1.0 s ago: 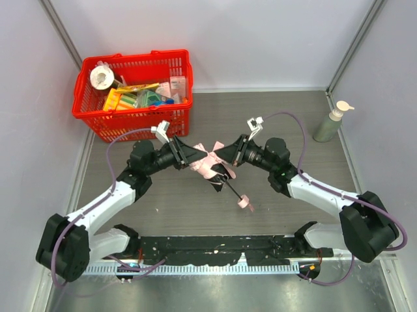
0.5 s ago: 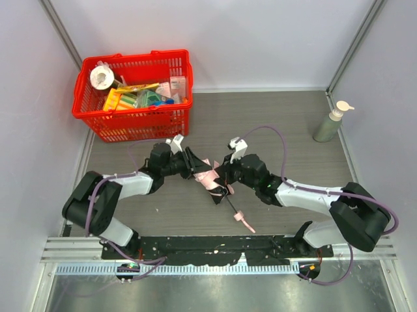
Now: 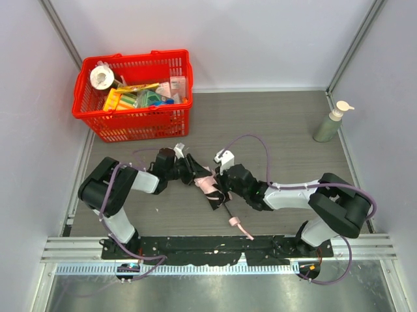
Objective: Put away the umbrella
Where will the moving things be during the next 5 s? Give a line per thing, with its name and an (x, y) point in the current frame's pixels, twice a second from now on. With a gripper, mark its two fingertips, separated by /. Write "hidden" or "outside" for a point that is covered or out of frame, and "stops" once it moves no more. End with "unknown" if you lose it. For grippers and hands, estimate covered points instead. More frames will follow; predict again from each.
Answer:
pink and black folding umbrella: (214, 193) (210, 197) (208, 199) (206, 200) (205, 198) (204, 181) (204, 165) (206, 166) (211, 192) (212, 193) (216, 191)
robot's left gripper: (206, 177)/(209, 173) (203, 177)/(207, 173) (201, 178)/(205, 174) (202, 180)/(206, 176) (201, 178)/(205, 174) (199, 175)/(202, 172) (202, 159)/(206, 159) (205, 140)/(211, 145) (211, 177)/(217, 182) (212, 172)/(215, 177) (218, 173)/(219, 177)
robot's right gripper: (214, 177)/(214, 177) (211, 179)/(211, 179) (208, 182)/(208, 182) (207, 185)/(207, 185) (191, 198)/(191, 196) (188, 198)/(191, 192) (231, 186)/(242, 182) (249, 169)/(262, 166) (247, 177)/(260, 175) (218, 195)/(225, 186) (207, 195)/(210, 190)

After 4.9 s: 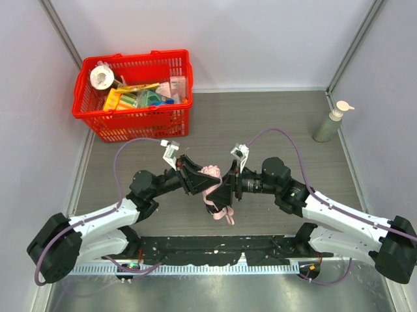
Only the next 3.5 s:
pink and black folding umbrella: (215, 192) (221, 180) (256, 149) (211, 180) (183, 203) (175, 216) (175, 210) (178, 203)
robot's left gripper: (218, 173)/(219, 178) (183, 146)/(192, 151) (147, 160)/(164, 159) (103, 154)/(124, 155) (85, 168)/(104, 169) (93, 170)/(109, 171) (95, 170)/(110, 171) (99, 168)/(115, 169)
robot's right gripper: (207, 196)/(211, 188) (215, 182)/(220, 179) (251, 146)/(260, 146) (213, 179)/(217, 171) (175, 208)/(178, 200) (173, 223)/(175, 218) (171, 211)/(176, 198) (189, 180)/(200, 163)

